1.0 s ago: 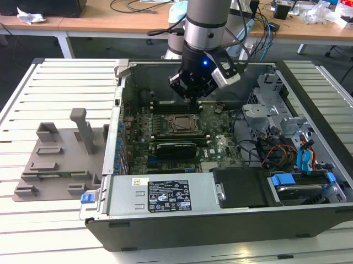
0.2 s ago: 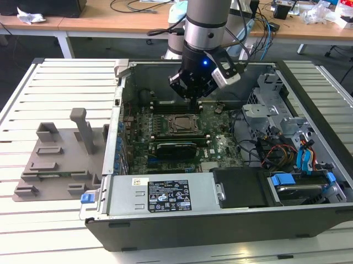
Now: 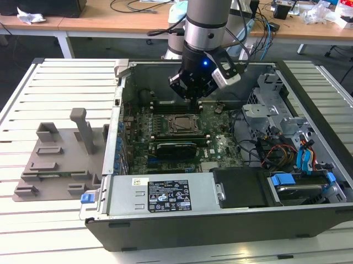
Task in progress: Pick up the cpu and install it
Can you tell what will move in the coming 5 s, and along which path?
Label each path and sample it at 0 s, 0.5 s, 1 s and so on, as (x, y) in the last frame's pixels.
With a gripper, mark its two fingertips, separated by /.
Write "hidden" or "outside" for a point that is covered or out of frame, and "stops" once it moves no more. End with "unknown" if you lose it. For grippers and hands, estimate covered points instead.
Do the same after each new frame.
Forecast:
gripper: (191, 108)/(191, 108) (192, 111)/(192, 111) (192, 114)/(192, 114) (191, 118)/(191, 118) (190, 122)/(190, 122) (188, 117)/(188, 117) (187, 118)/(187, 118) (185, 123)/(184, 123) (182, 125)/(181, 125) (178, 128)/(178, 128) (175, 132)/(175, 132)

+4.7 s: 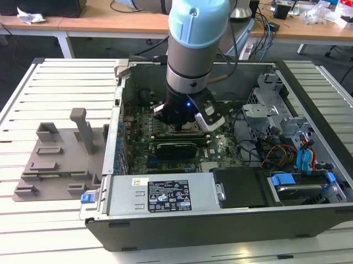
gripper: (177, 130)/(177, 130) (174, 133)/(174, 133) (171, 134)/(171, 134) (166, 132)/(166, 132) (167, 131)/(166, 131) (167, 128)/(167, 128) (169, 128)/(169, 128) (174, 127)/(174, 127) (180, 124)/(180, 124) (182, 120)/(182, 120) (183, 114)/(183, 114)

